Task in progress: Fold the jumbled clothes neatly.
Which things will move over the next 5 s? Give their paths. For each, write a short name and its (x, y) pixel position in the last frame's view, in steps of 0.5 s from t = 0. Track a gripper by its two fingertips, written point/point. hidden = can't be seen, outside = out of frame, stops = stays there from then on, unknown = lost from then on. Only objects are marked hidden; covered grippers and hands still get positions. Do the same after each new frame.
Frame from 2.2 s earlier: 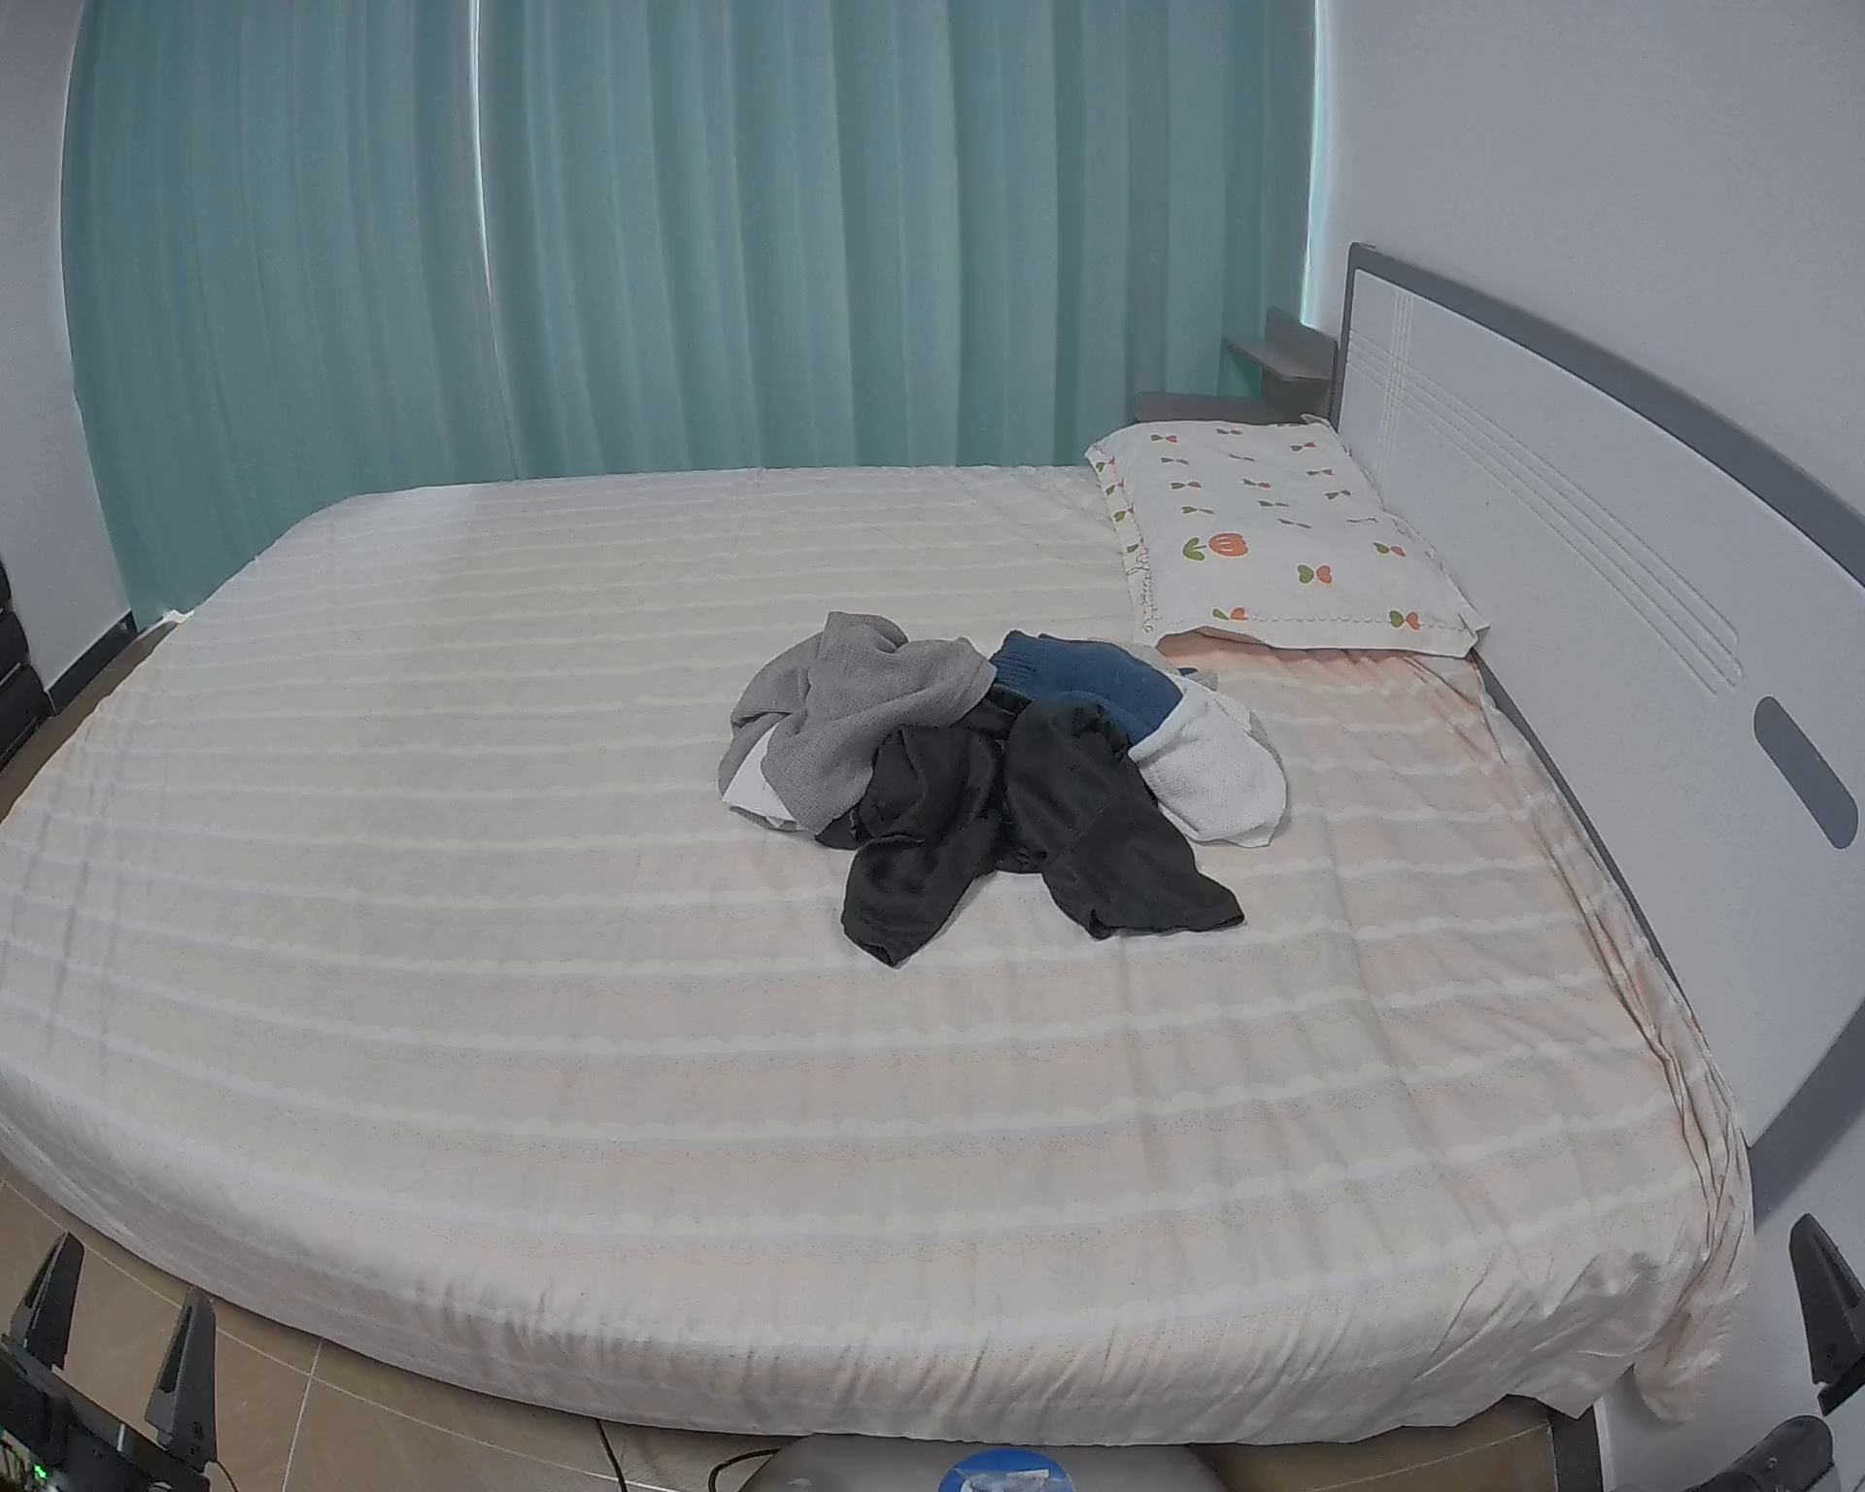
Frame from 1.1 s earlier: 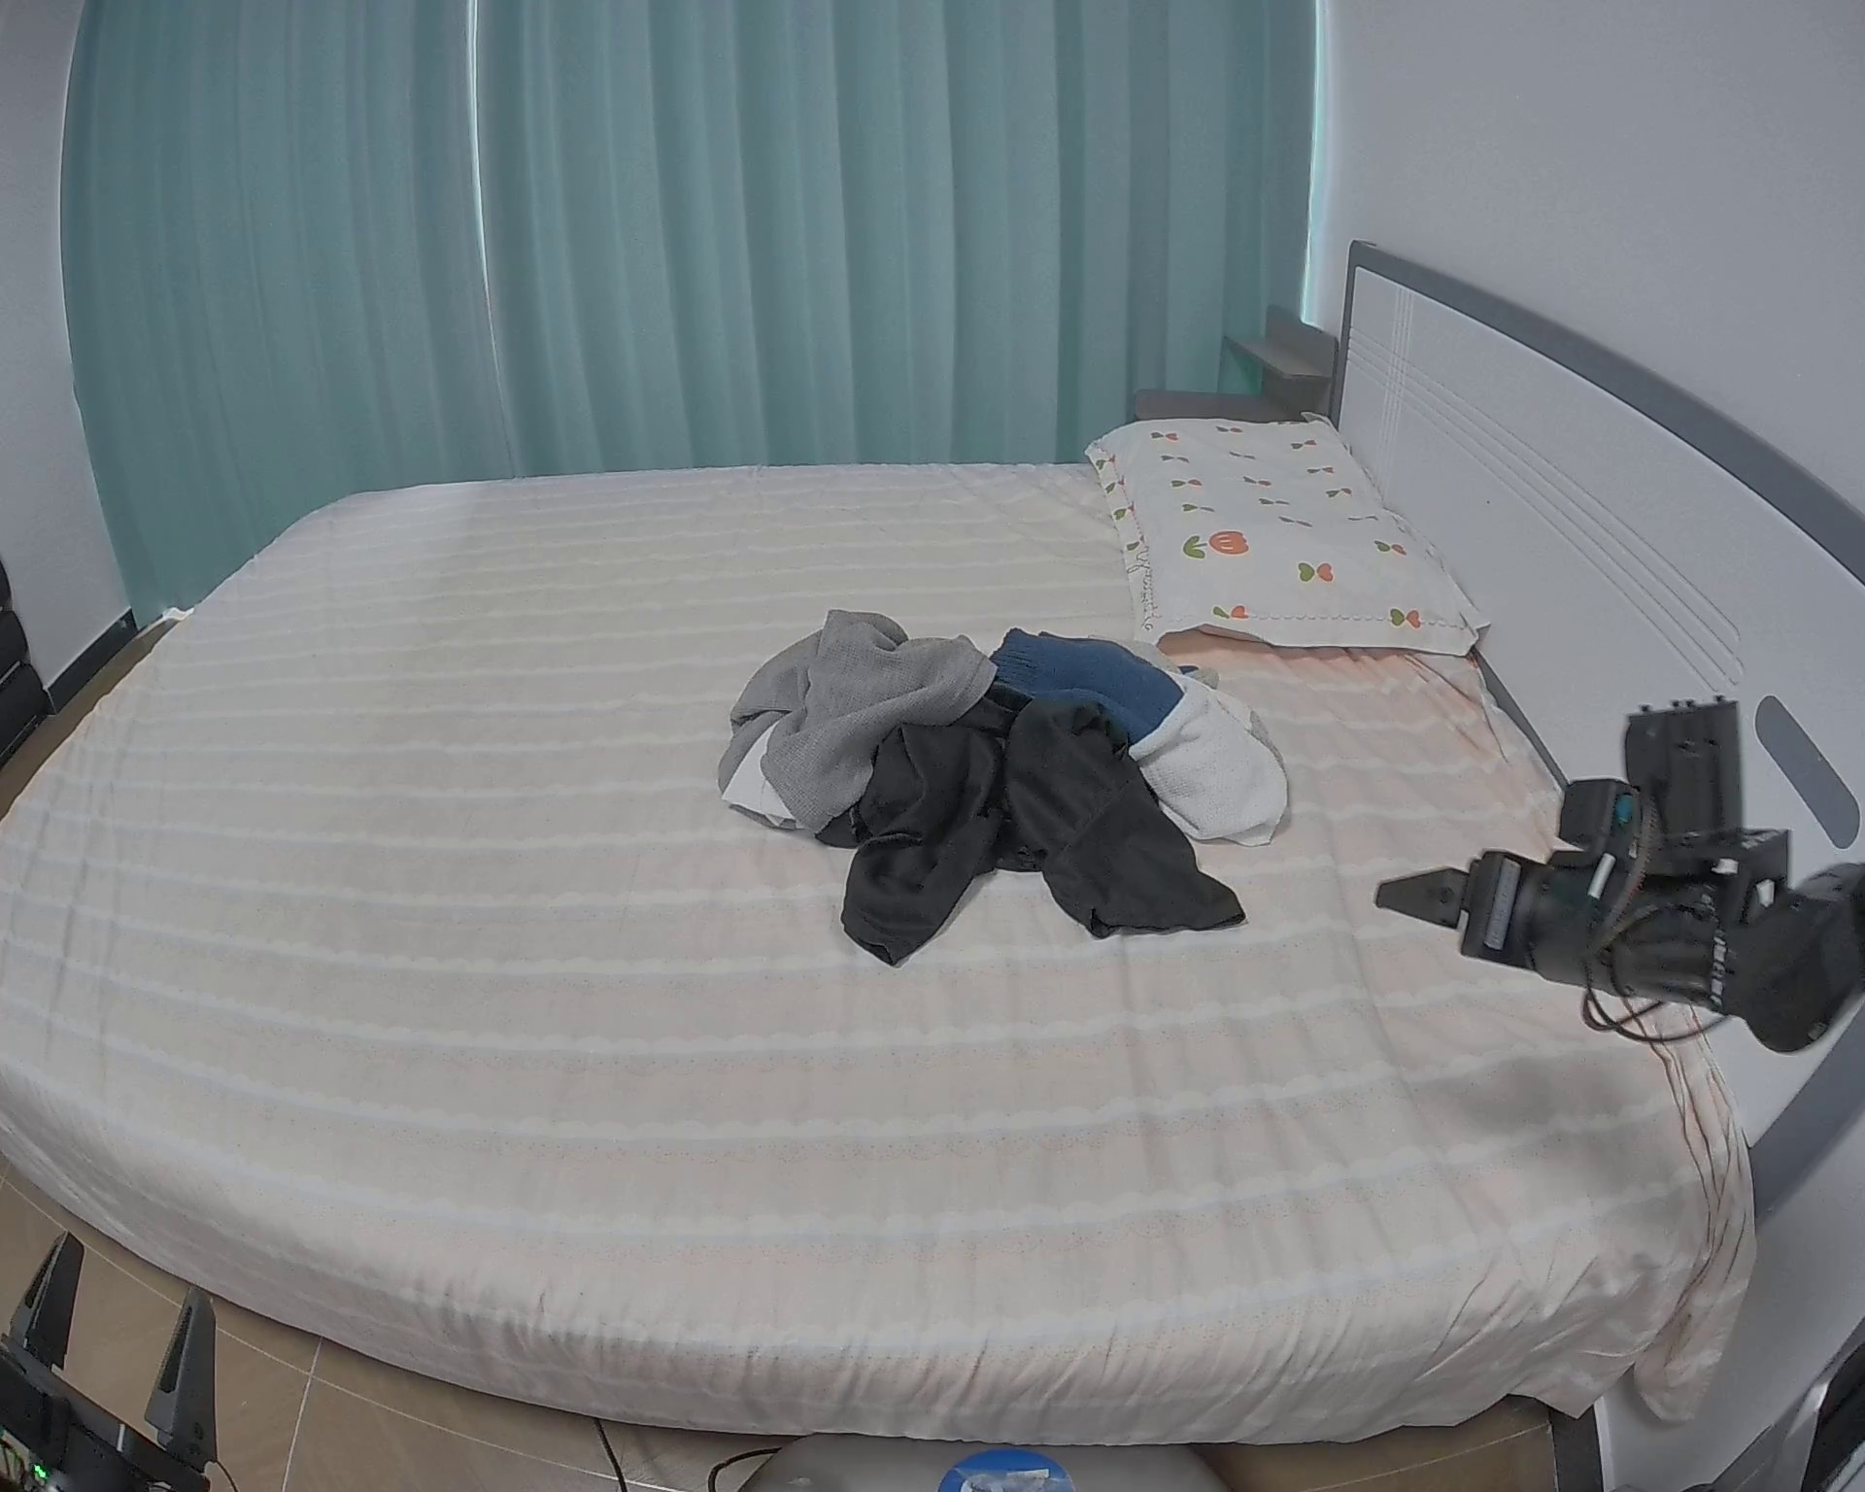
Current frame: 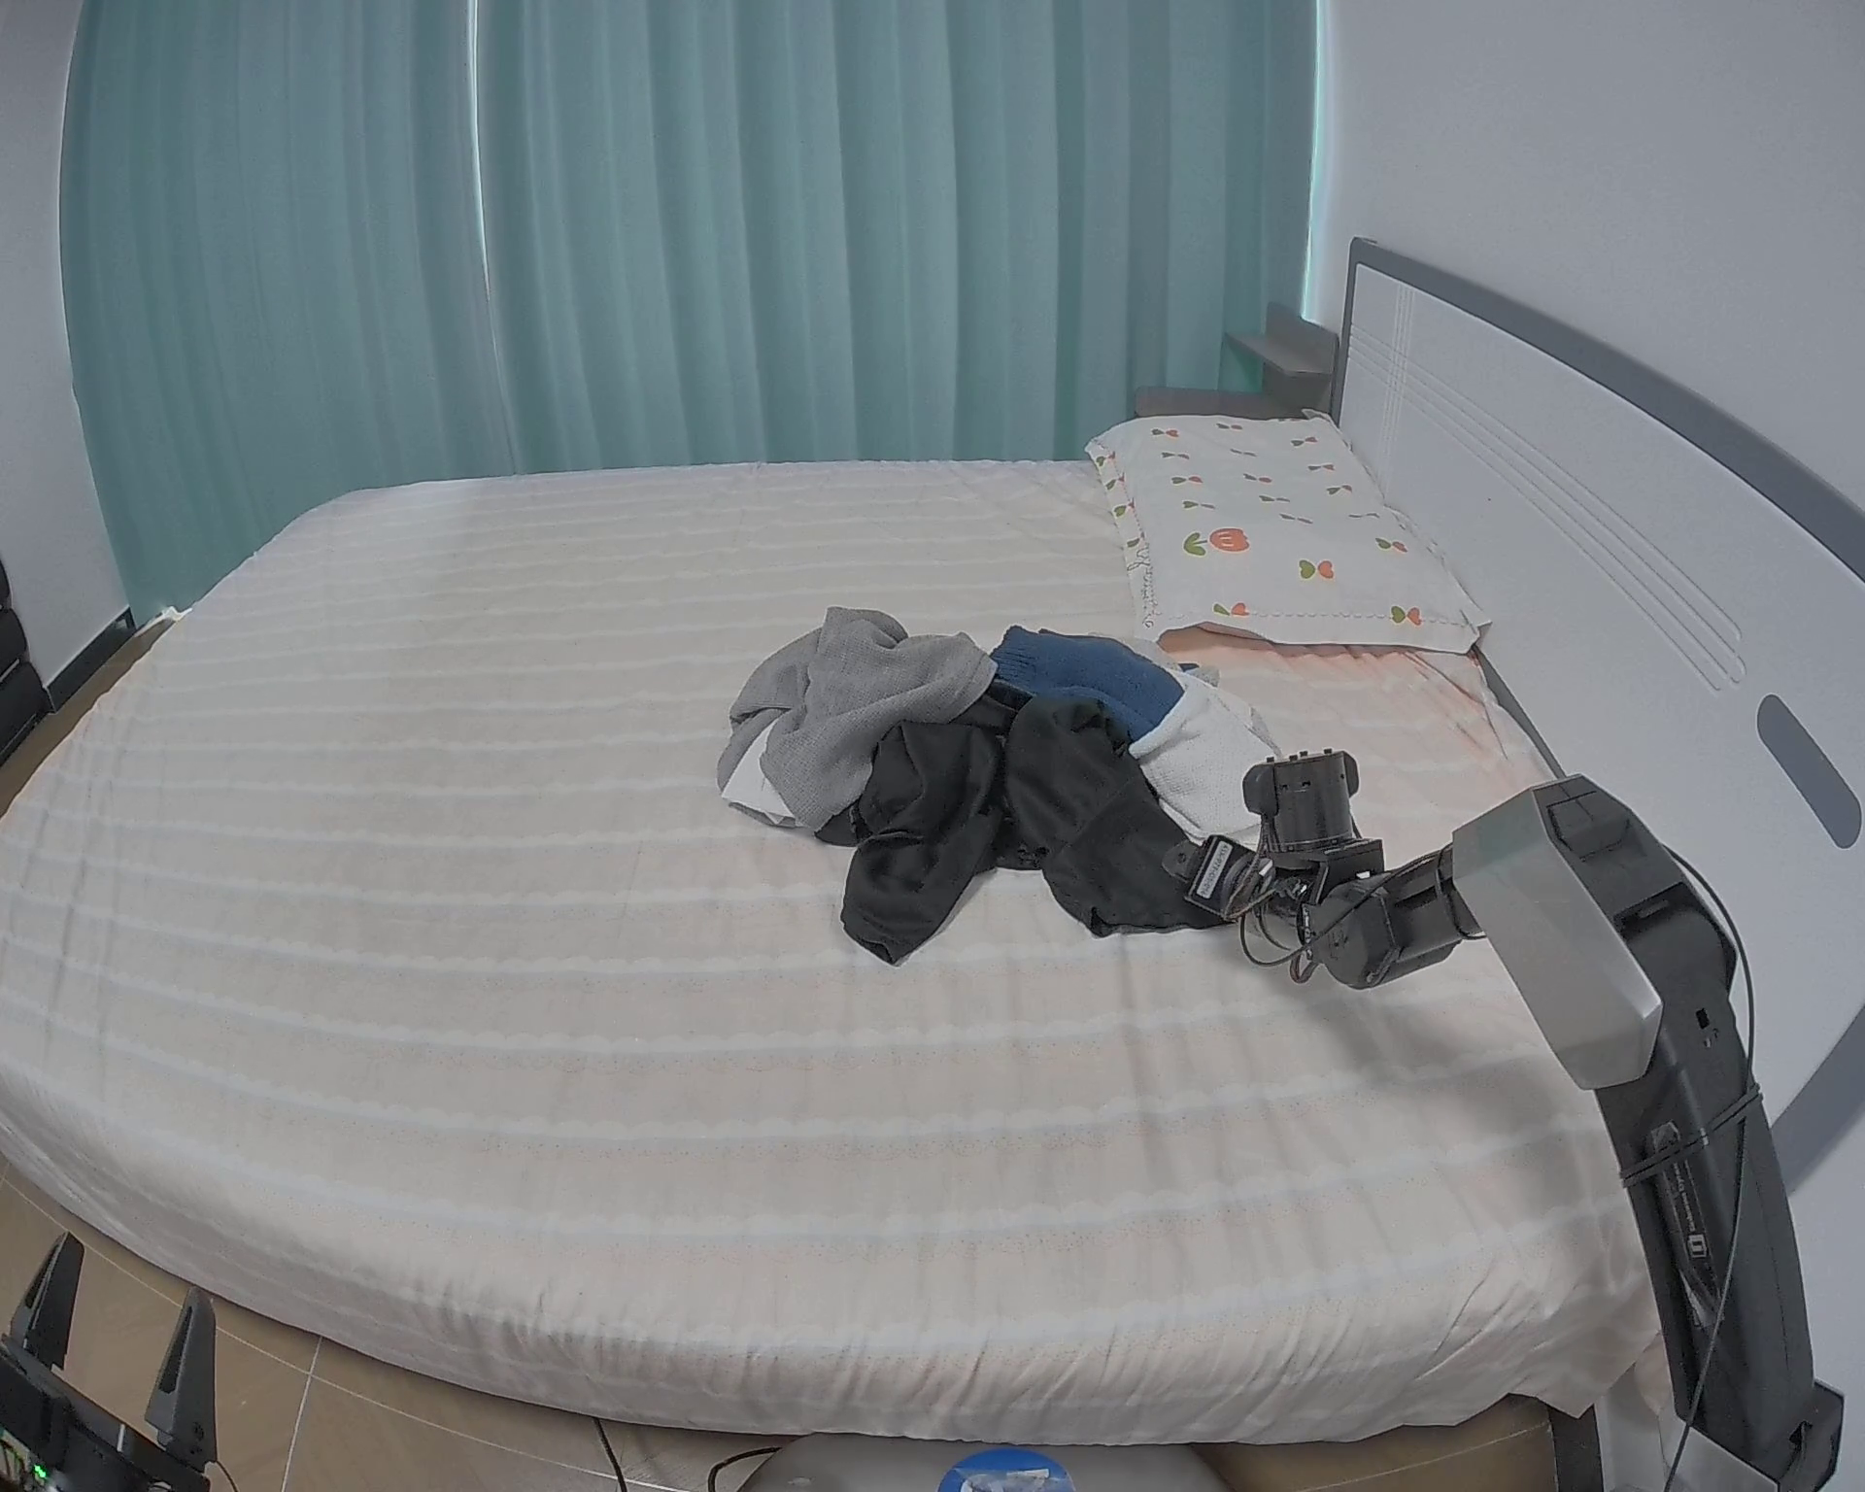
black T-shirt: (1026, 822) (1026, 823) (1026, 824) (1047, 853) (1074, 888) (1100, 920) (1125, 949) (1150, 977) (1164, 985) (1172, 977) (1191, 945)
robot's left gripper: (80, 1242)/(201, 1296) (80, 1242)/(201, 1296) (80, 1242)/(201, 1296) (80, 1242)/(201, 1296) (80, 1242)/(201, 1296) (80, 1242)/(201, 1296) (80, 1241)/(203, 1298) (40, 1193)/(164, 1272) (45, 1017)/(166, 1109) (345, 961)/(498, 1023) (726, 1019)/(892, 1071)
robot's right gripper: (1177, 847)/(1271, 895) (1165, 871)/(1255, 917) (1212, 875)/(1218, 878) (1223, 920)/(1230, 924) (1262, 975)/(1268, 980) (1386, 1039)/(1390, 1043) (1491, 997)/(1491, 1001) (1499, 993)/(1499, 997) (1506, 982)/(1505, 987) (1514, 955)/(1514, 961) (1508, 821)/(1507, 828)

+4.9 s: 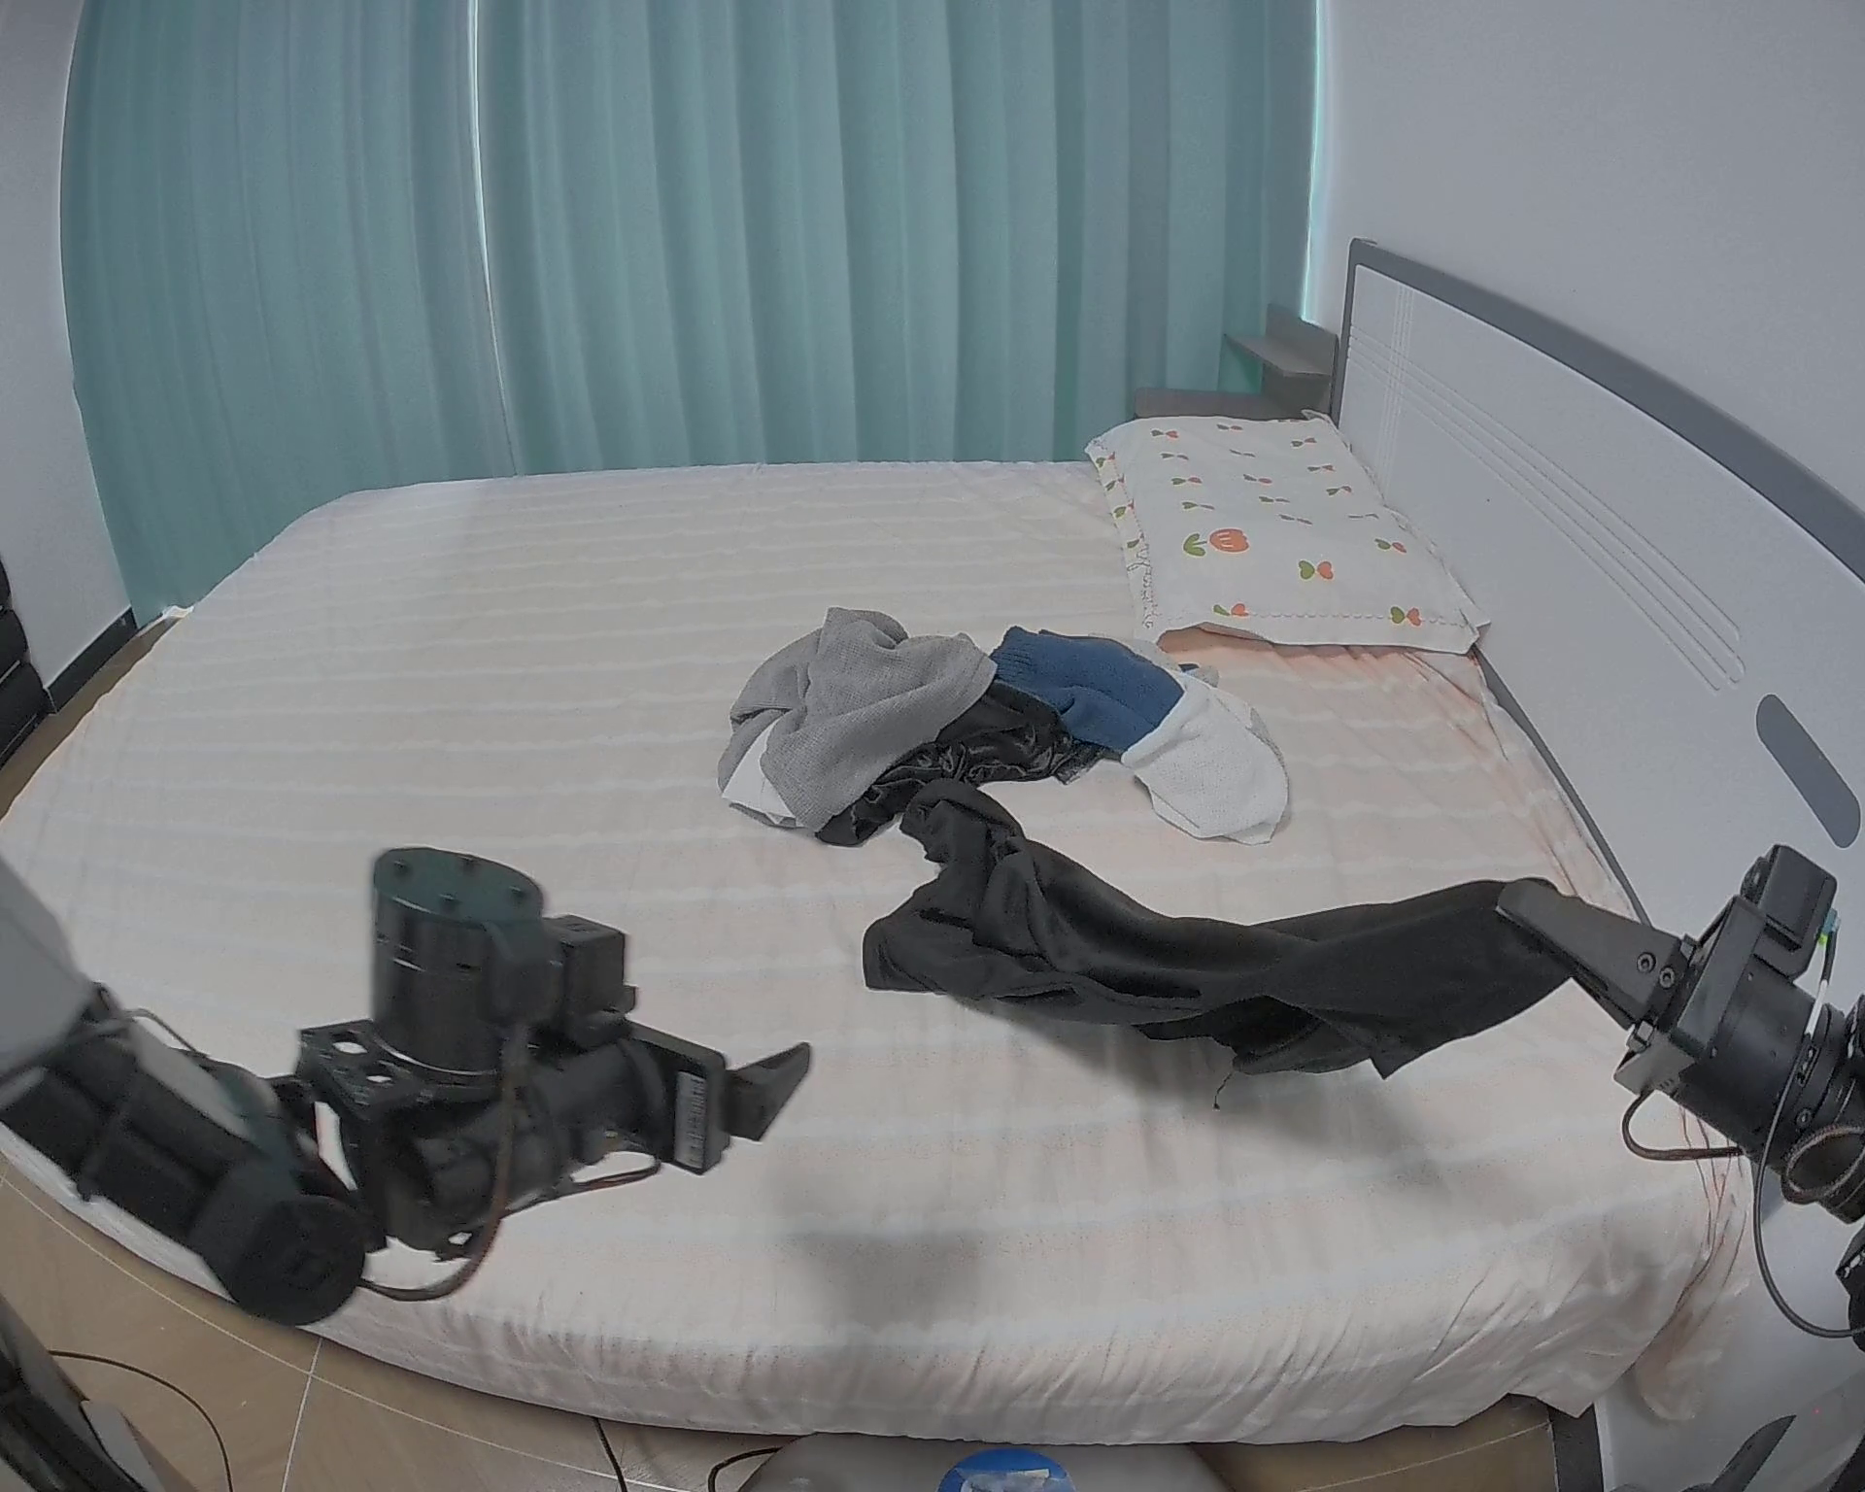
black T-shirt: (1183, 956) (1224, 903) (1262, 868) (1276, 845) (1276, 838) (1253, 947) (1151, 1035) (1075, 1078) (1059, 1060) (1044, 1044) (1048, 1034)
robot's left gripper: (655, 1005)/(820, 1059) (872, 1031)/(1034, 1074) (849, 997)/(1002, 1014) (891, 1046)/(1034, 1064) (926, 1064)/(1027, 1066) (893, 987)/(902, 984) (743, 835)/(753, 829) (699, 993)/(708, 986) (697, 1014)/(706, 1006) (697, 1014)/(706, 1007) (653, 987)/(661, 979)
robot's right gripper: (1521, 865)/(1520, 871) (1465, 614)/(1463, 624) (1487, 428)/(1484, 442) (1480, 370)/(1477, 384) (1468, 336)/(1467, 351) (1447, 551)/(1448, 561) (1445, 686)/(1447, 693) (1434, 781)/(1437, 788) (1413, 825)/(1416, 831) (1401, 852)/(1405, 859) (1422, 824)/(1426, 831)

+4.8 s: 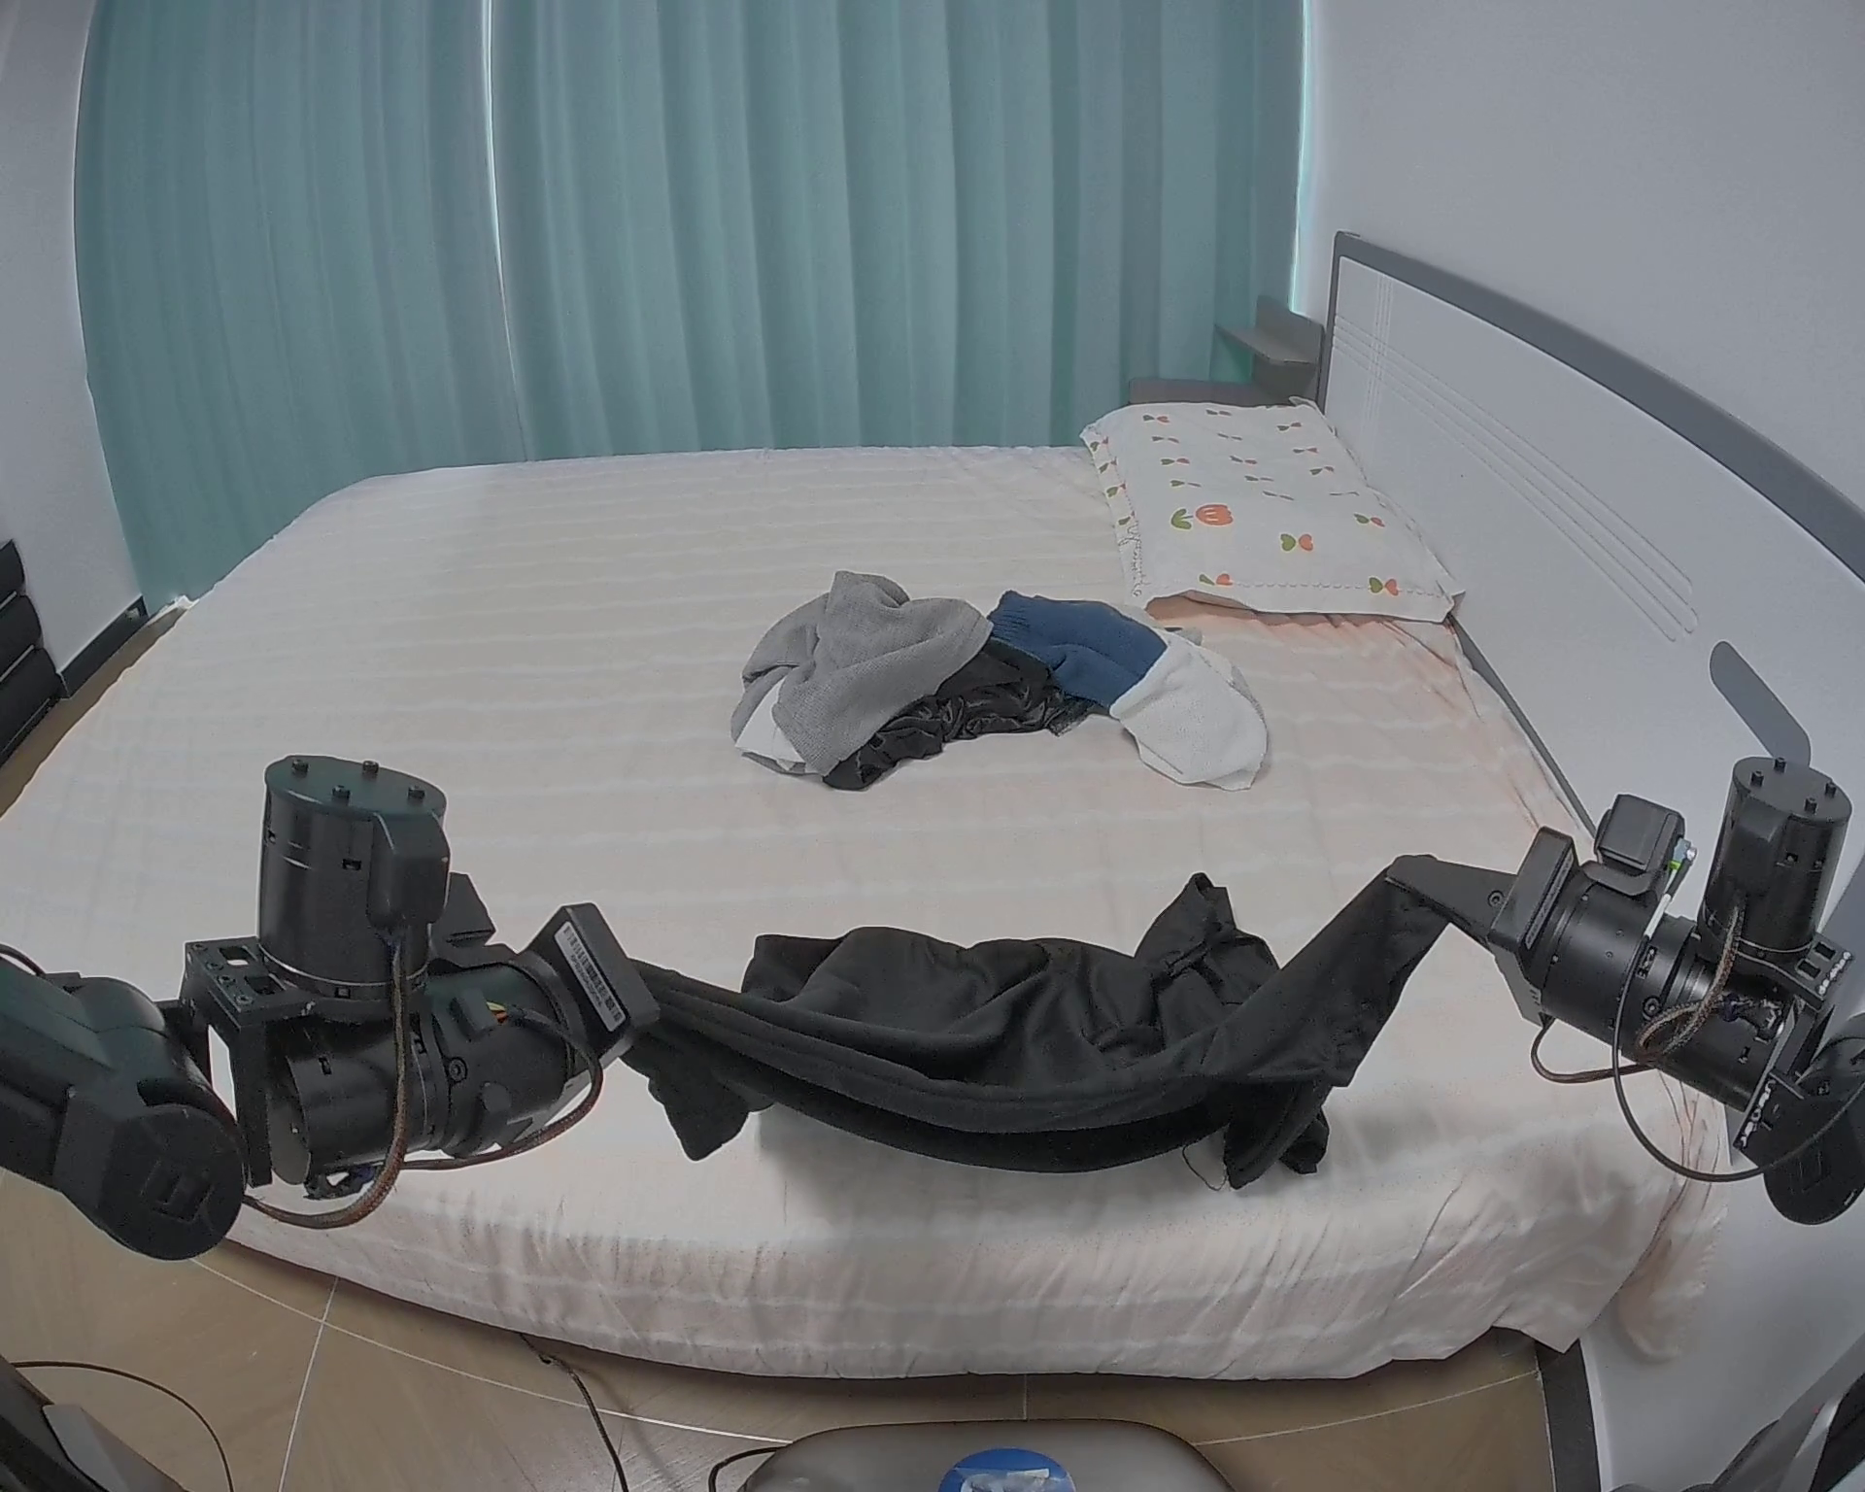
black T-shirt: (1037, 1037) (1064, 1029) (1082, 1037) (1101, 1046) (1119, 1055) (1123, 1056) (1126, 1057) (1112, 990) (1086, 878) (1060, 766) (1070, 776)
robot's left gripper: (669, 1001)/(677, 993) (640, 967)/(648, 959) (624, 948)/(631, 939) (621, 958)/(629, 949) (632, 967)/(639, 959) (632, 969)/(640, 961) (630, 964)/(638, 956) (635, 971)/(643, 962) (620, 943)/(628, 934) (544, 671)/(551, 658) (616, 606)/(623, 595)
robot's right gripper: (1407, 848)/(1411, 854) (1424, 774)/(1428, 781) (1417, 715)/(1420, 723) (1397, 747)/(1400, 755) (1394, 752)/(1396, 759) (1394, 749)/(1396, 757) (1397, 744)/(1400, 752) (1405, 750)/(1407, 758) (1500, 634)/(1501, 644) (1673, 184)/(1675, 197) (1548, 232)/(1553, 241)

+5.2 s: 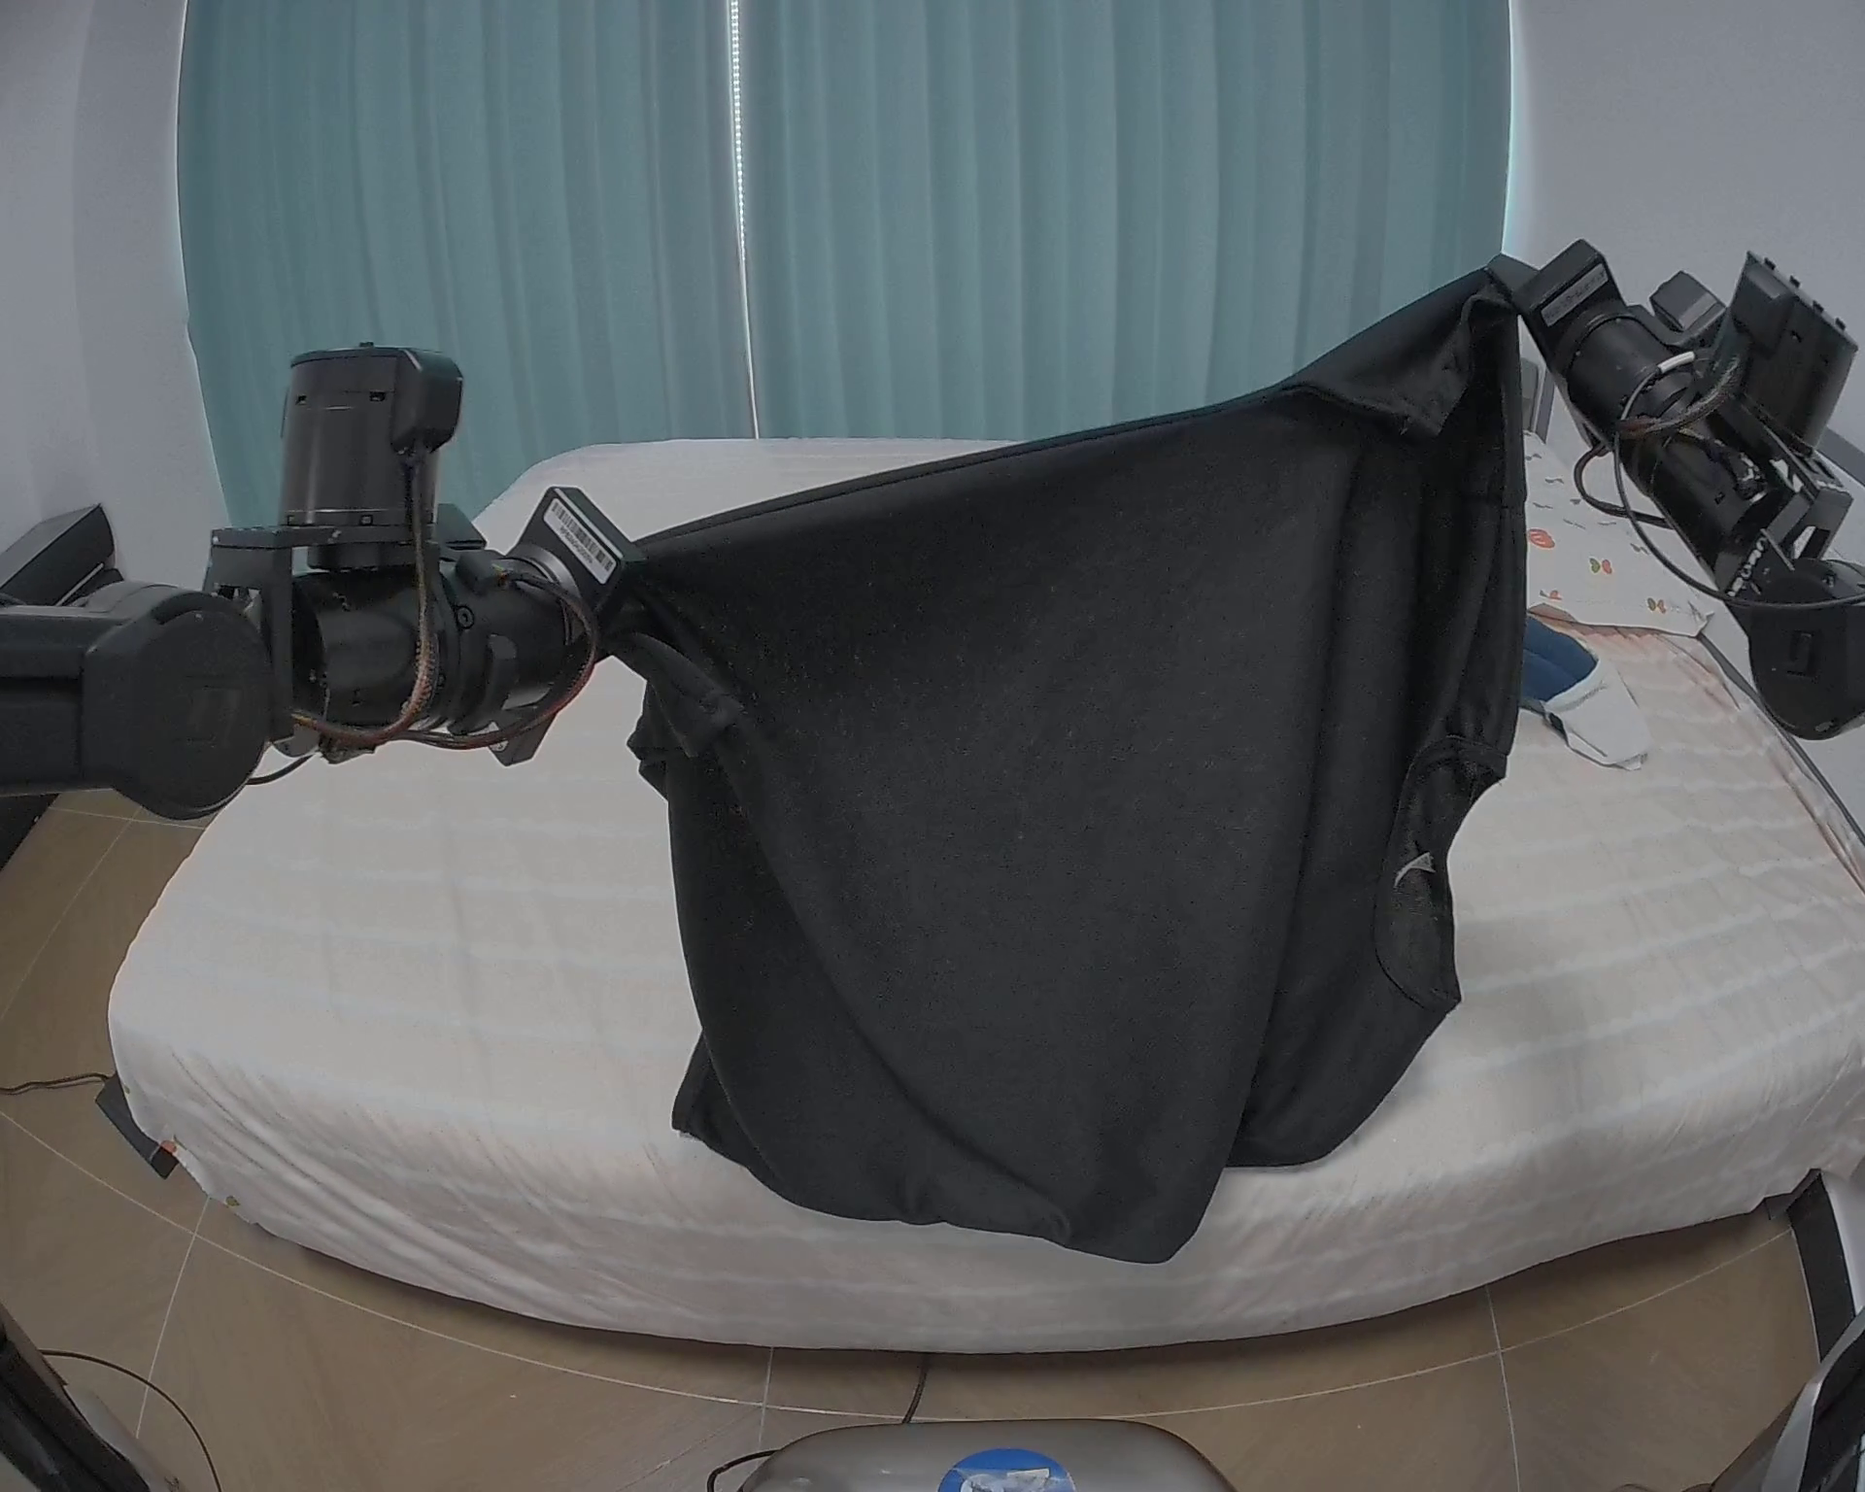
black T-shirt: (1078, 793) (1048, 894) (1033, 994) (1025, 1066) (1020, 1110) stops
robot's left gripper: (651, 626)/(658, 616) (698, 696)/(705, 687) (750, 816)/(756, 809) (716, 954)/(802, 857) (675, 1073)/(772, 986) (614, 1092)/(705, 995) (585, 1141)/(666, 1040) (582, 1157)/(662, 1056) (581, 1163)/(661, 1062) (581, 1164)/(662, 1064) (577, 1200)/(665, 1106)
robot's right gripper: (1501, 266)/(1506, 274) (1409, 373)/(1414, 380) (1317, 570)/(1323, 575) (1233, 718)/(1316, 781) (1255, 824)/(1341, 883) (1290, 945)/(1377, 1006) (1249, 1062)/(1332, 1132) (1217, 1127)/(1309, 1186) (1269, 1195)/(1372, 1229) (1319, 1211)/(1356, 1224) (1409, 1148)/(1415, 1151)

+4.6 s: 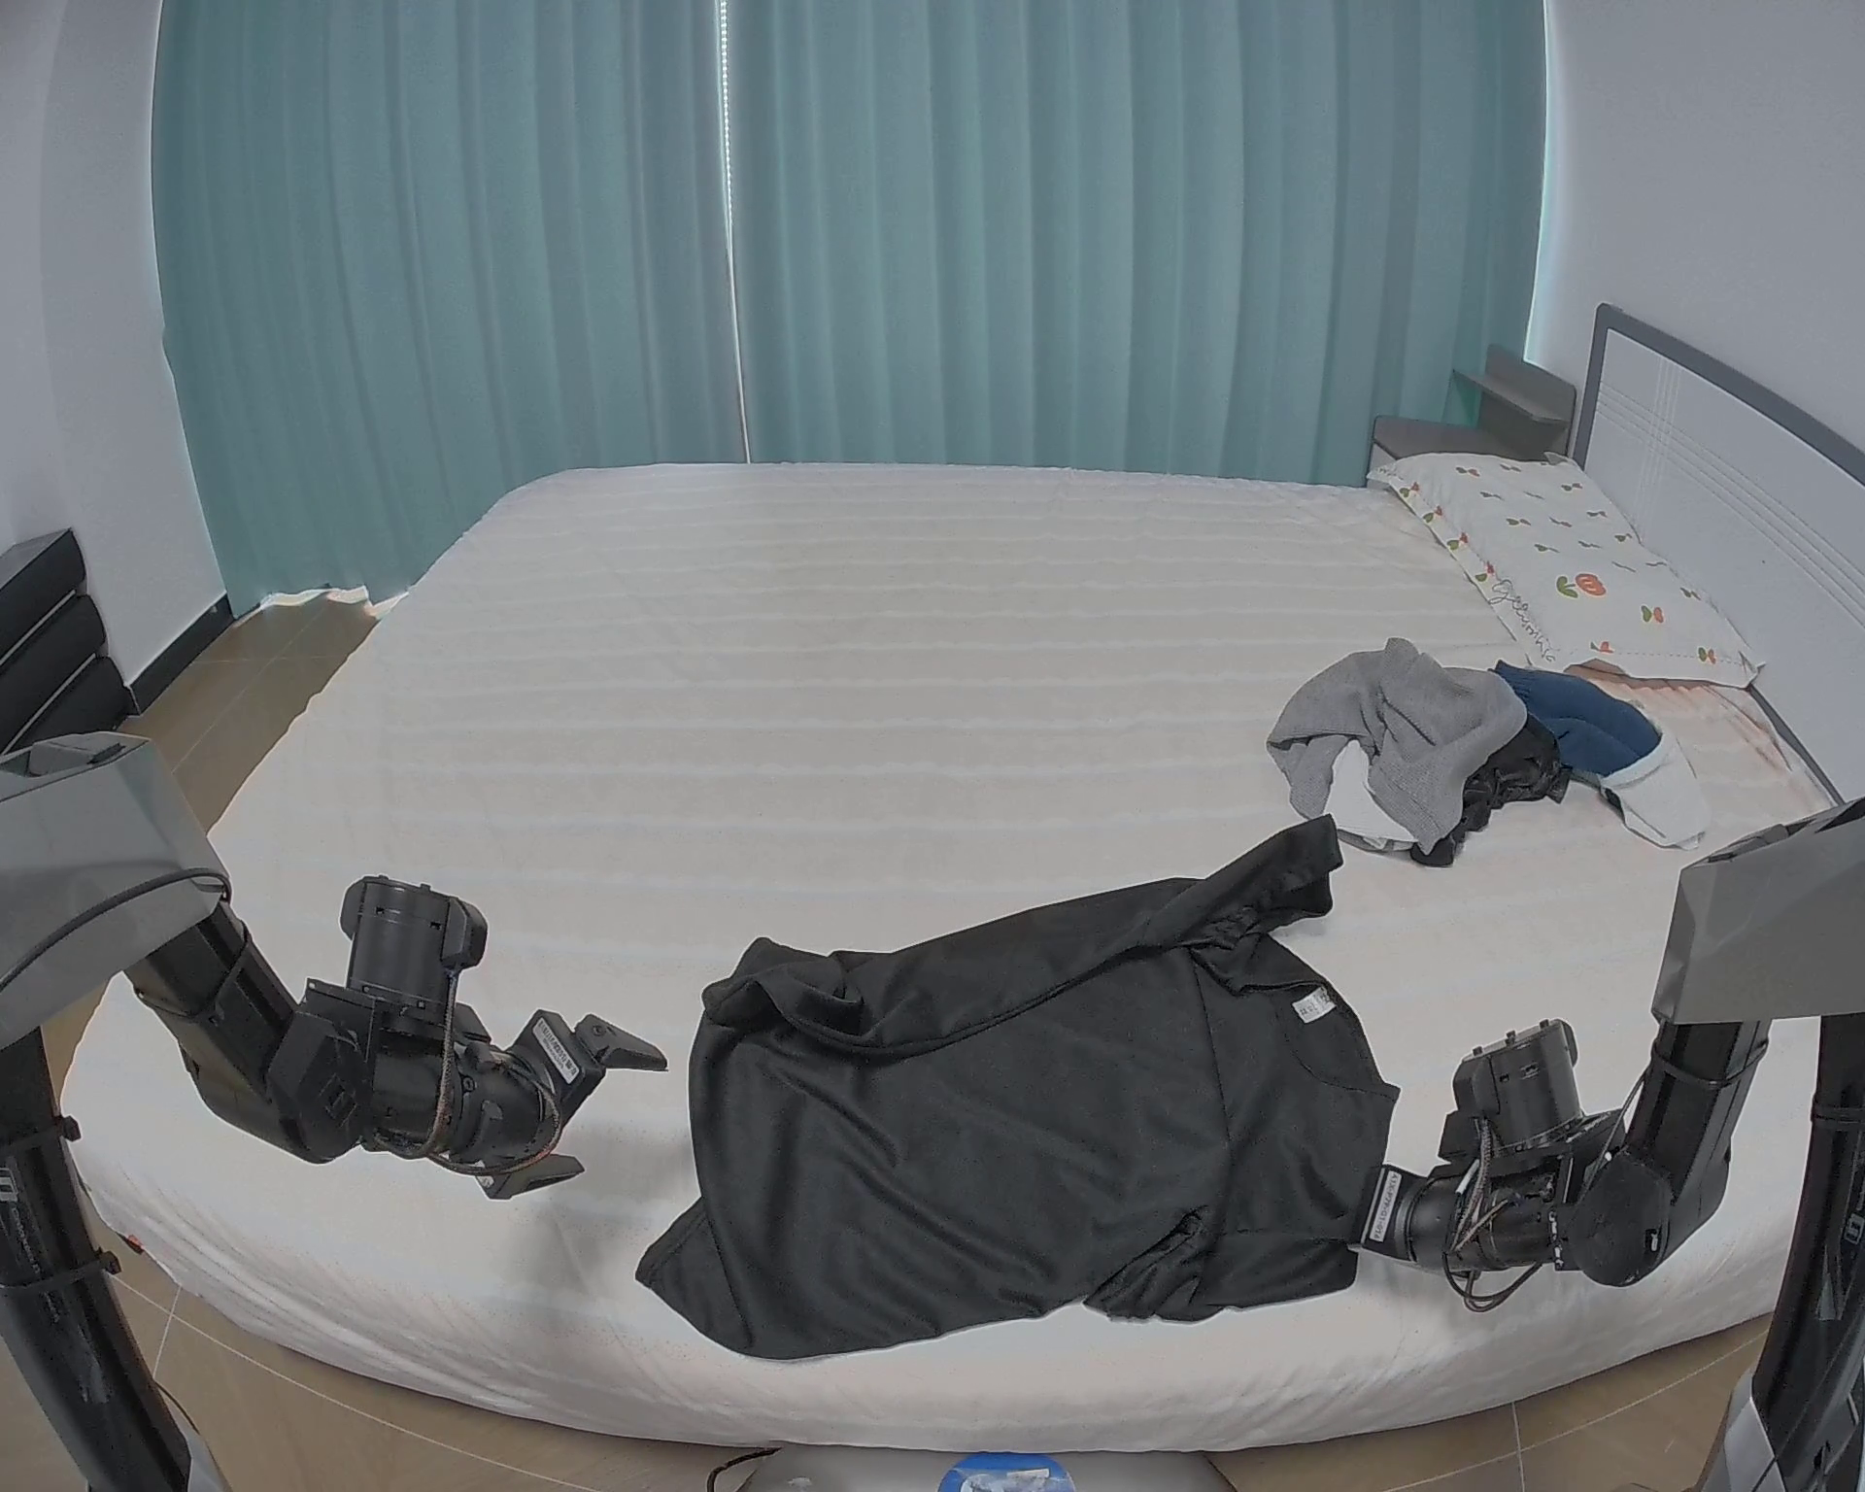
black T-shirt: (1017, 1107) (1025, 1101) (1029, 1099) (1029, 1099) (1032, 1119) (1035, 1148) (1035, 1148) (1035, 1148) (1029, 1143) (1007, 1118) (976, 1081)
robot's left gripper: (581, 1168)/(662, 1067) (578, 1217)/(674, 1133) (589, 1250)/(705, 1190) (602, 1254)/(716, 1191) (605, 1246)/(714, 1174) (620, 1180)/(721, 1097) (657, 1059)/(754, 974) (713, 1031)/(758, 998) (671, 888)/(675, 883) (620, 793)/(623, 787) (616, 744)/(619, 739)
robot's right gripper: (1340, 1217)/(1351, 1221) (1437, 1119)/(1442, 1122) (1450, 1059)/(1484, 1083) (1407, 1025)/(1469, 1105) (1392, 1013)/(1445, 1104) (1364, 1032)/(1421, 1120) (1343, 1035)/(1396, 1123) (1340, 1046)/(1392, 1134) stops

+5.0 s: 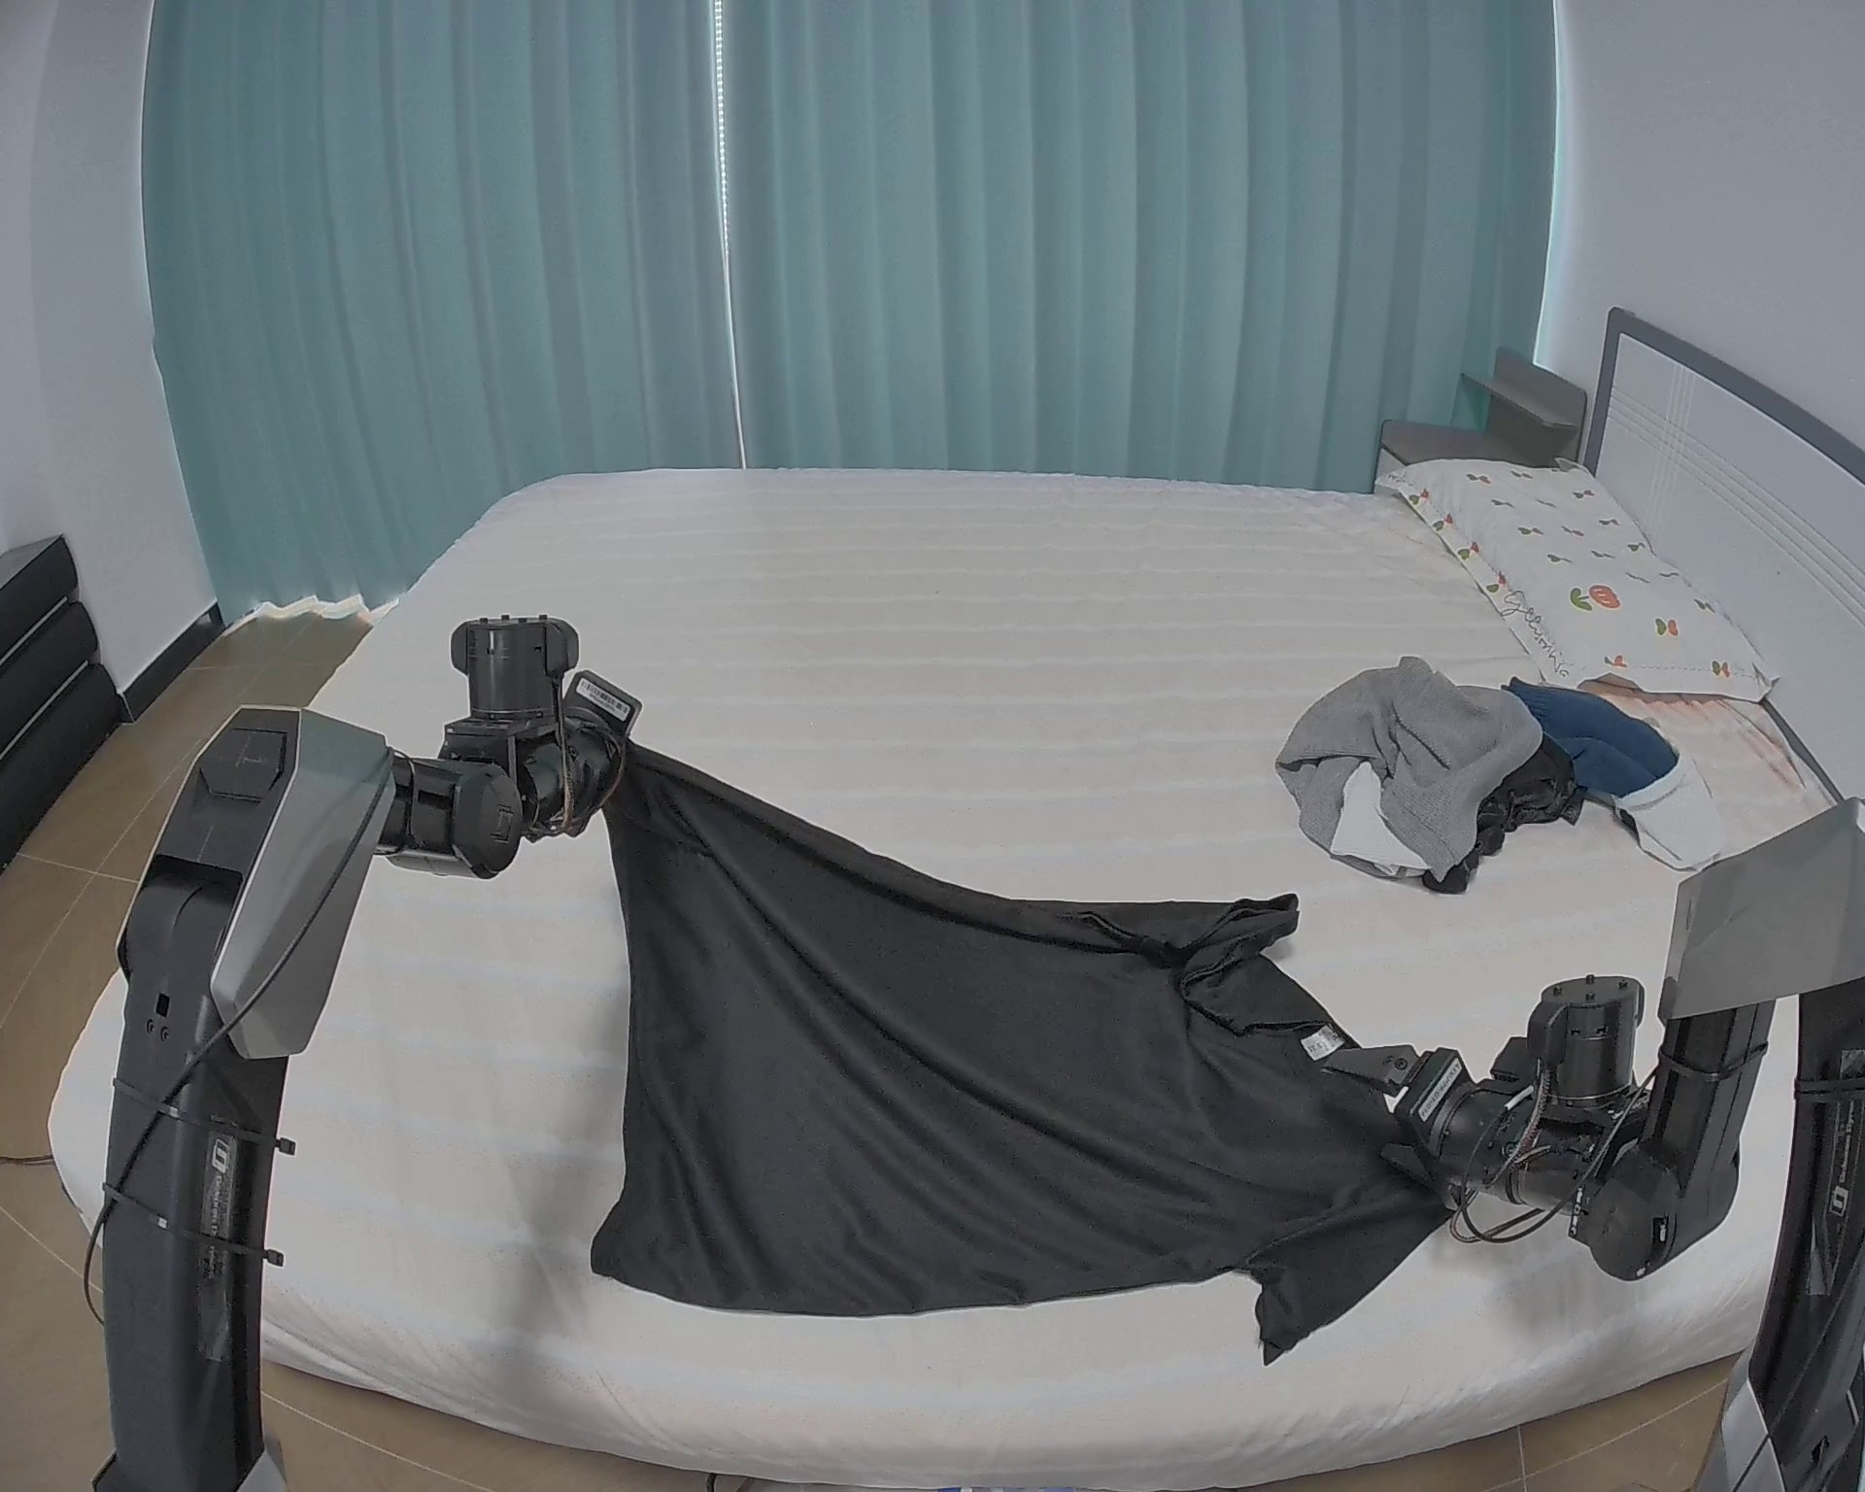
black T-shirt: (976, 1081) (983, 1090) (988, 1096) (987, 1081) (985, 1049) (985, 1035) (984, 1035) (978, 1036) (968, 1039) stops
robot's left gripper: (616, 744)/(619, 739) (577, 866)/(633, 768) (552, 999)/(618, 898) (547, 1160)/(624, 1057) (576, 1236)/(671, 1147) (599, 1215)/(706, 1142) (637, 1193)/(680, 1163) (600, 1191)/(605, 1186) (518, 1211)/(524, 1207) (515, 1202)/(520, 1198) (525, 1181)/(530, 1176)
robot's right gripper: (1336, 1052)/(1388, 1138) (1334, 1055)/(1388, 1141) (1345, 1042)/(1396, 1129) (1350, 1017)/(1405, 1101) (1359, 1072)/(1416, 1151) (1356, 1102)/(1408, 1188) (1358, 1106)/(1415, 1188) (1383, 1110)/(1454, 1181) (1421, 1094)/(1489, 1165) (1367, 1068)/(1434, 1126) (1368, 996)/(1372, 1000)

